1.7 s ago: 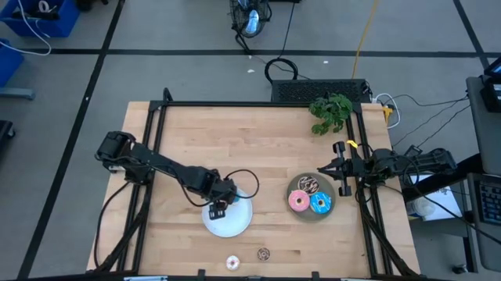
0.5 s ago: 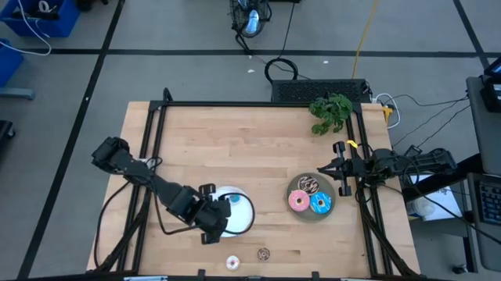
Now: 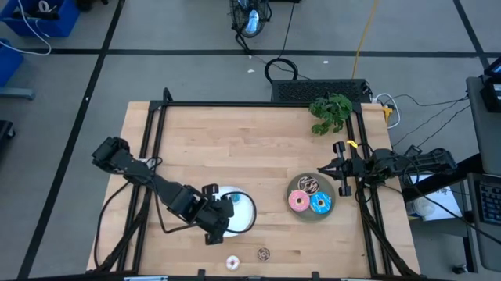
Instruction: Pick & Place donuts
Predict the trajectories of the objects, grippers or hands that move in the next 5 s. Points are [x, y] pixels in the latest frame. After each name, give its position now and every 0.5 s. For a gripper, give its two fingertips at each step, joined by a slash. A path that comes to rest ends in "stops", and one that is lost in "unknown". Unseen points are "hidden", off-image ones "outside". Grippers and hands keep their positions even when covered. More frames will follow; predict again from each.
robot's left gripper: [226, 215]/[226, 216] [244, 229]/[244, 229] [246, 249]/[246, 250] [240, 257]/[240, 257] [239, 259]/[238, 262] [241, 254]/[240, 262] [241, 257]/[239, 271] [239, 252]/[235, 268] [236, 252]/[234, 265] [236, 254]/[234, 263] [237, 262]/[236, 263]

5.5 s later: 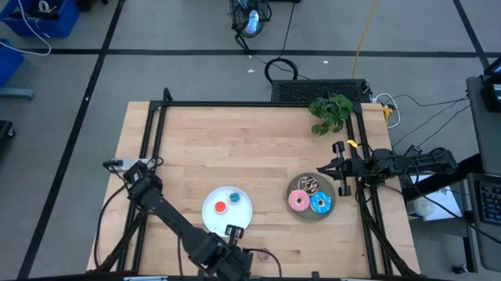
robot's left gripper: [237, 258]/[237, 259] [225, 230]/[225, 231] [226, 230]/[225, 231] [227, 215]/[227, 216] [237, 209]/[237, 210] [242, 209]/[241, 215] [242, 204]/[241, 218] [225, 212]/[225, 215] [214, 201]/[214, 202] [204, 192]/[204, 192] [200, 185]/[200, 185]

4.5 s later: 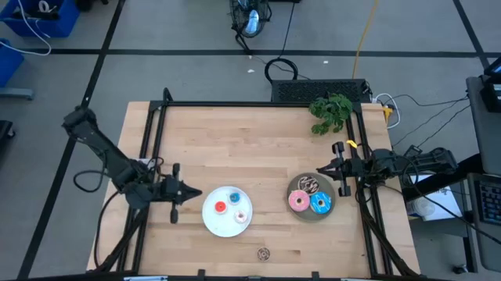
robot's left gripper: [204, 192]/[204, 192] [200, 185]/[200, 185] [200, 186]/[200, 186] [201, 184]/[201, 184] stops
robot's right gripper: [318, 170]/[318, 170] [317, 167]/[317, 167] [300, 171]/[300, 171] [262, 222]/[262, 222] [259, 249]/[259, 248] [264, 257]/[259, 241] [270, 263]/[262, 243] [266, 264]/[259, 245] [266, 264]/[258, 246] [265, 261]/[259, 248] [264, 259]/[258, 248]

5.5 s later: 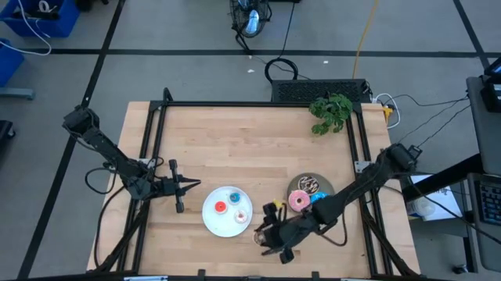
small chocolate donut: [260, 238] [261, 229] [242, 230] hidden hidden hidden hidden [225, 219] stops
robot's right gripper: [259, 245]/[255, 232] [260, 233]/[258, 222] [244, 232]/[242, 222] [224, 228]/[222, 219] [220, 228]/[218, 219] [220, 228]/[218, 218] [221, 228]/[219, 219] [222, 223]/[222, 214] [223, 225]/[222, 216] [223, 229]/[222, 216] [222, 229]/[219, 213]

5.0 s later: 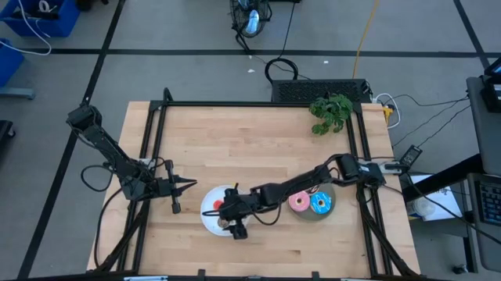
robot's left gripper: [198, 182]/[198, 183] [198, 182]/[198, 183] [195, 173]/[195, 174] [193, 179]/[193, 179] [189, 167]/[189, 168] [194, 167]/[194, 167] [198, 168]/[198, 168] stops
robot's right gripper: [222, 229]/[219, 213] [247, 212]/[245, 196] [304, 189]/[304, 188] [323, 175]/[323, 175] [319, 176]/[319, 176] [318, 169]/[318, 169] stops

